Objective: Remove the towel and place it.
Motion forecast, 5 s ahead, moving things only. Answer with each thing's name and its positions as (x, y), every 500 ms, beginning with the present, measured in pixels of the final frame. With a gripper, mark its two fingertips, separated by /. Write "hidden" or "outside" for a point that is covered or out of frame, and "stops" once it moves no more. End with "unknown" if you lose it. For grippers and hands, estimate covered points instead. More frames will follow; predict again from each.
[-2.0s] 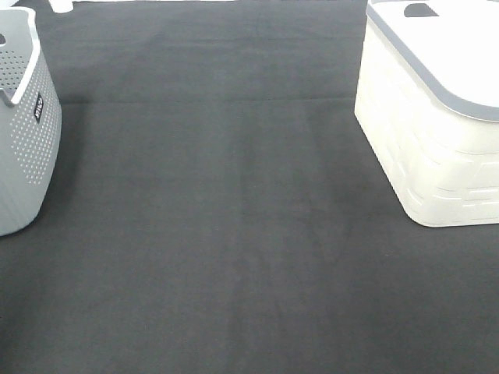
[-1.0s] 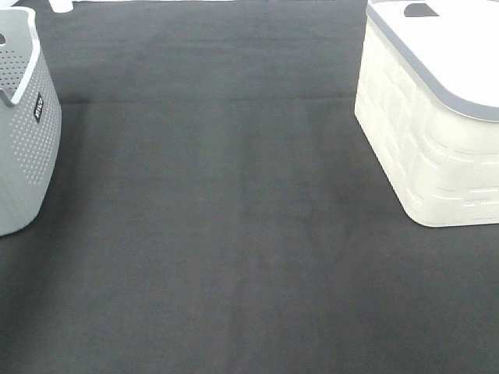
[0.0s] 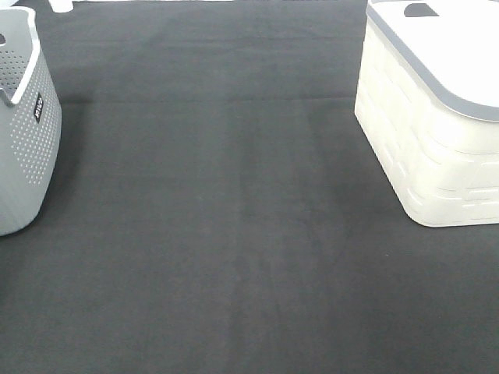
grey-purple towel: hidden hidden hidden hidden hidden hidden hidden (5, 80) (9, 52) (96, 19) (151, 41)

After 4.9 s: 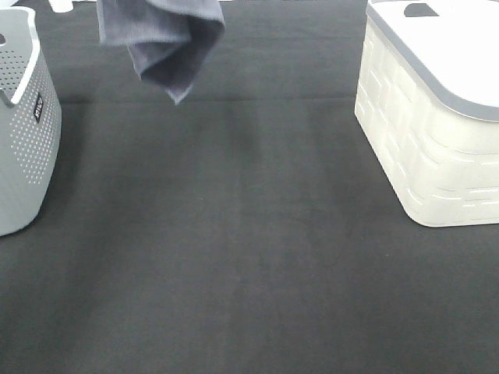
grey-purple towel: (163, 37) (126, 51) (180, 92) (205, 111) (196, 109) (193, 116) (190, 124) (185, 120) stops
left gripper: outside outside outside (214, 11)/(220, 11) (191, 11)/(197, 11) (187, 24)/(194, 24) (184, 36)/(190, 36) (175, 30)/(181, 30) (171, 26)/(177, 26) (171, 26)/(178, 26) (176, 28)/(182, 28)
right gripper: outside outside outside outside outside outside (301, 161)/(306, 157) (241, 150)/(249, 141) (229, 148)/(238, 141) (207, 134)/(234, 128) (205, 139)/(236, 132)

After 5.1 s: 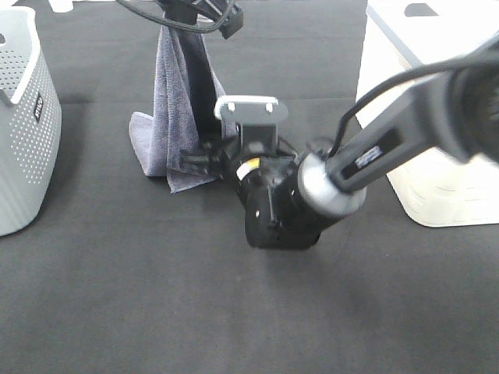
grey-purple towel: (183, 118) (183, 118) (183, 118) (187, 105) (192, 91) (209, 79) (230, 72) (231, 54) (236, 52) (233, 77) (237, 122)
left gripper: (177, 29)/(183, 29) (177, 29)/(184, 29) (178, 29)/(184, 29) outside outside outside outside outside outside (142, 30)/(142, 35) (149, 105)/(149, 110)
right gripper: (204, 140)/(237, 134) (215, 151)/(239, 147) (226, 143)/(233, 141) (237, 136)/(241, 133) (248, 127)/(251, 123) (304, 51)/(307, 48) (327, 9)/(332, 7) outside outside (310, 42)/(310, 47) (324, 115)/(324, 120)

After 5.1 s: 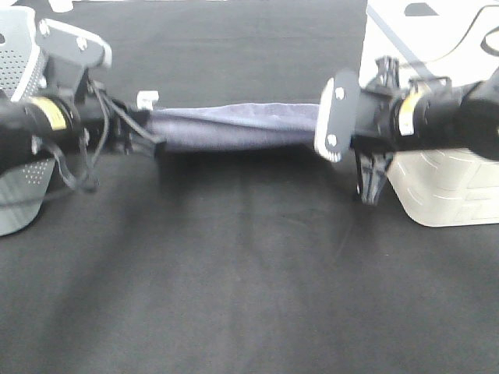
grey-purple towel: (238, 128) (235, 150) (232, 171) (231, 184) (230, 189) stops
left gripper: (150, 115)/(150, 120) (141, 160)/(141, 166) (131, 206)/(131, 212) (133, 196)/(133, 205) (143, 150)/(140, 164) (117, 59)/(113, 73) outside outside outside outside outside
right gripper: (326, 125)/(326, 130) (327, 172)/(327, 178) (329, 219)/(329, 225) (328, 209)/(329, 220) (327, 160)/(328, 181) (309, 74)/(313, 98) outside outside outside outside outside

